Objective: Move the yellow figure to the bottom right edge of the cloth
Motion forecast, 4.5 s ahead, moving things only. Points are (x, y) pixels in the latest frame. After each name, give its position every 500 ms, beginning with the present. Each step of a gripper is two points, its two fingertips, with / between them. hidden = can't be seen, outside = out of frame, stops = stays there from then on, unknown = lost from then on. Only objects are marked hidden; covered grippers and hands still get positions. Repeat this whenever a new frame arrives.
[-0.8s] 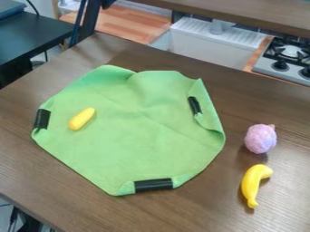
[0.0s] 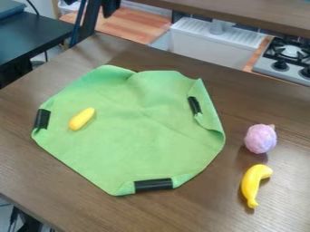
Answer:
small yellow oblong toy: (81, 119) (81, 119) (82, 120) (88, 118) (89, 116) (90, 114) (88, 103) (107, 118) (141, 147) (173, 188)
black robot gripper: (69, 4)/(108, 17) (45, 86)/(75, 103) (41, 118)/(62, 134) (55, 112)/(81, 127) (63, 116)/(84, 127) (71, 119)/(87, 128) (73, 113)/(86, 119) (92, 127)/(105, 136) (124, 156)/(139, 170) (156, 194)/(170, 211)

